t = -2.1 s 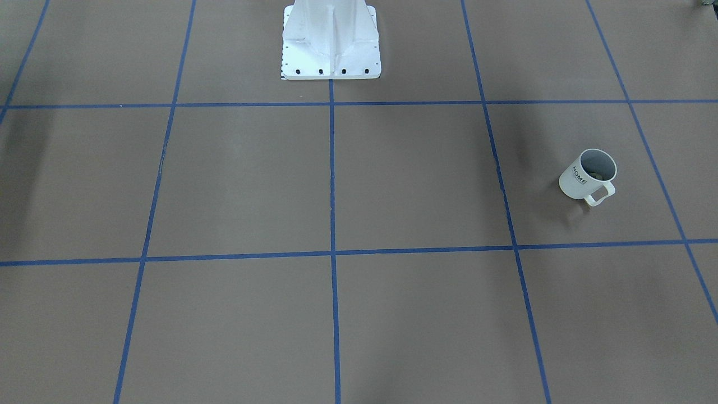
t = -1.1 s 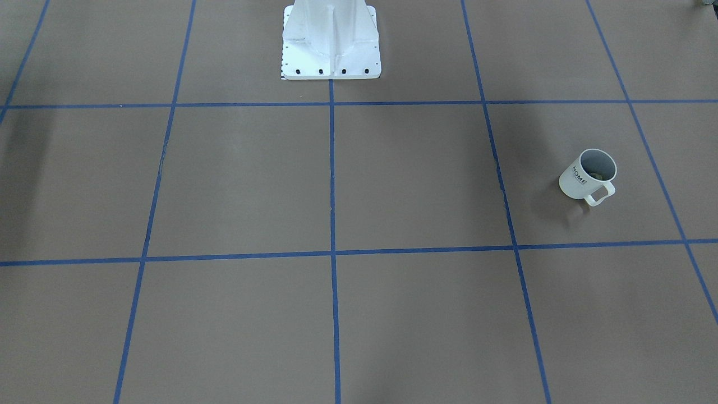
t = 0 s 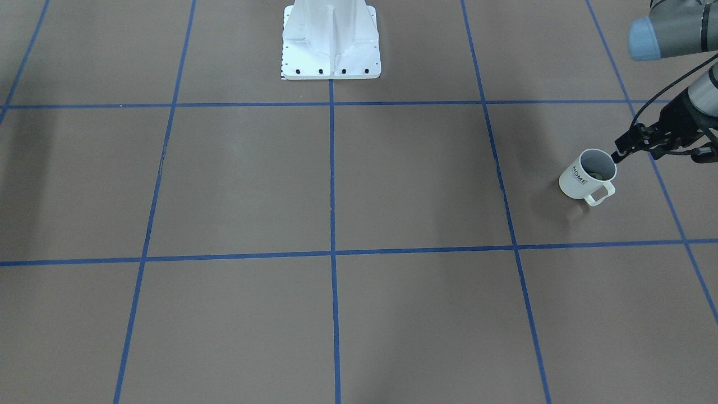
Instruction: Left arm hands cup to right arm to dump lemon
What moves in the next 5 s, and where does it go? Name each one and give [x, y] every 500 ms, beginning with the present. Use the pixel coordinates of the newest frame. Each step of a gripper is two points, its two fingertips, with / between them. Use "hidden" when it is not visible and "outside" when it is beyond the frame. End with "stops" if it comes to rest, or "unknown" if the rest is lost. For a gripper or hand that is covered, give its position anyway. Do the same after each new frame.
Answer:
white mug: [588, 176] [588, 176] [588, 176] [583, 173] [573, 168] [562, 164] [508, 195] [455, 226] [402, 257] [369, 236] [337, 216]
yellow-green lemon: hidden hidden hidden hidden hidden [566, 166] [511, 198] [456, 229] [401, 259] [368, 238] [336, 219]
robot's left gripper: [652, 158]/[615, 161] [644, 162]/[607, 166] [632, 171]/[598, 174] [611, 173]/[595, 174] [595, 160]/[593, 160] [584, 154]/[582, 154] [540, 168]/[538, 169] [487, 221]/[485, 222] [423, 241]/[421, 242] [389, 222]/[388, 223] [354, 202]/[353, 203]
robot's right gripper: outside outside outside outside outside outside outside [81, 198]/[25, 232] [175, 189]/[126, 224] [248, 172]/[205, 203] [286, 160]/[246, 187]

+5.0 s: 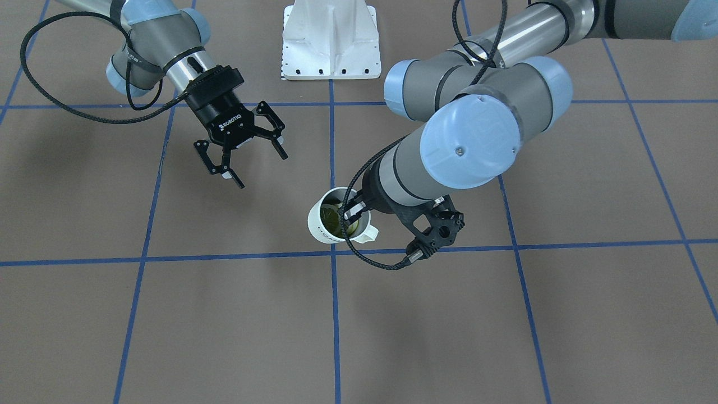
white mug: [339, 218] [318, 204] [297, 191] [291, 186] [288, 182] [286, 178] [285, 175] [284, 173] [283, 170] stops
yellow-green lemon: [338, 220] [318, 207] [298, 194] [292, 189] [290, 185] [287, 182] [286, 179] [285, 177] [284, 175] stops
robot's left gripper: [358, 204]/[356, 205] [329, 185]/[327, 186] [314, 179]/[312, 180] [307, 174]/[305, 175] [305, 171]/[303, 172] [302, 168]/[300, 168] [299, 162]/[297, 163] [301, 163]/[299, 164] [300, 161]/[298, 162] stops
robot's right gripper: [285, 160]/[245, 187] [289, 161]/[250, 186] [297, 156]/[259, 181] stops

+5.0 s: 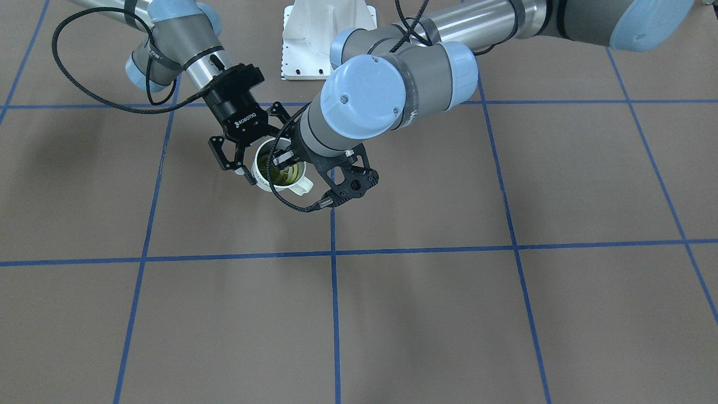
white mug: [280, 166] [279, 164] [278, 164] [277, 163] [272, 165] [238, 182] [212, 195] hidden hidden hidden hidden
yellow-green lemon: [282, 172] [280, 170] [278, 169] [276, 168] [270, 170] [238, 186] [213, 199] hidden hidden hidden hidden
robot's left gripper: [297, 157]/[296, 158] [296, 155]/[294, 156] [295, 154]/[293, 155] [319, 145]/[288, 158] [332, 141]/[289, 158] [365, 155]/[319, 175] [425, 202]/[384, 225] [453, 220]/[415, 246] [470, 225]/[431, 249] [473, 223]/[433, 246] [475, 220]/[434, 242]
robot's right gripper: [295, 159]/[257, 184] [296, 159]/[258, 183] [297, 159]/[259, 183] [298, 161]/[263, 183] [295, 162]/[261, 184] [288, 169]/[252, 190] [213, 206]/[166, 223] [43, 234]/outside outside outside outside

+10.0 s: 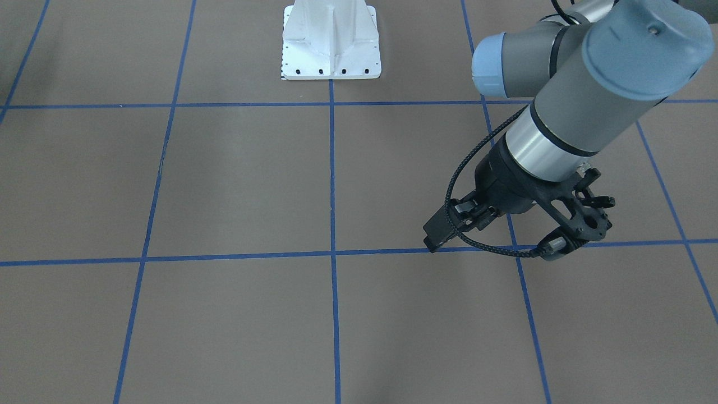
white mug: hidden hidden hidden hidden hidden hidden hidden [144, 272] [174, 249] [227, 211] [262, 186]
robot's left gripper: [475, 227]/[431, 246] [474, 226]/[430, 246] [475, 227]/[431, 245] [477, 229]/[431, 244] [483, 231]/[438, 247] [484, 232]/[439, 247] [481, 231]/[435, 245] [466, 226]/[421, 240] [436, 213]/[390, 223] [412, 190]/[366, 197] [384, 176]/[338, 181]
robot's right gripper: outside outside outside outside outside outside outside [121, 298]/[64, 315] [221, 232]/[170, 244] [267, 197]/[221, 204] [284, 192]/[240, 198]

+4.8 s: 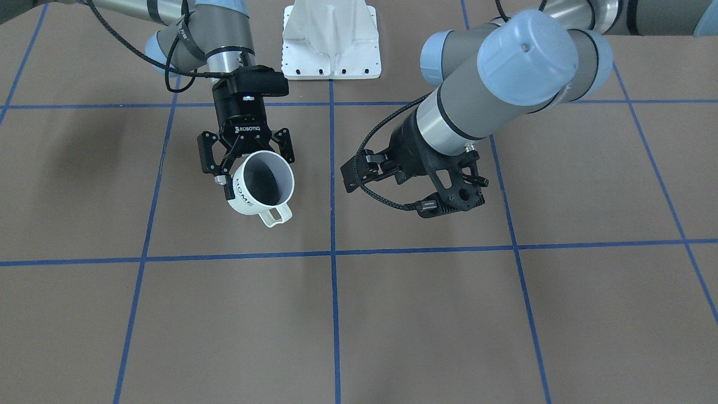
robot's left gripper: [395, 180]/[349, 187] [366, 167]/[320, 168] [337, 159]/[289, 158] [332, 174]/[284, 173] [326, 177]/[283, 177] [314, 177]/[289, 177] [308, 176]/[290, 176] [305, 175]/[291, 175] [302, 174]/[289, 173] [293, 170]/[290, 169] [295, 171]/[292, 171]
robot's right gripper: [279, 193]/[234, 200] [286, 191]/[242, 198] [288, 189]/[245, 195] [290, 187]/[246, 193] [290, 187]/[247, 193] [290, 187]/[247, 193] [290, 187]/[247, 193] [290, 187]/[247, 193] stops

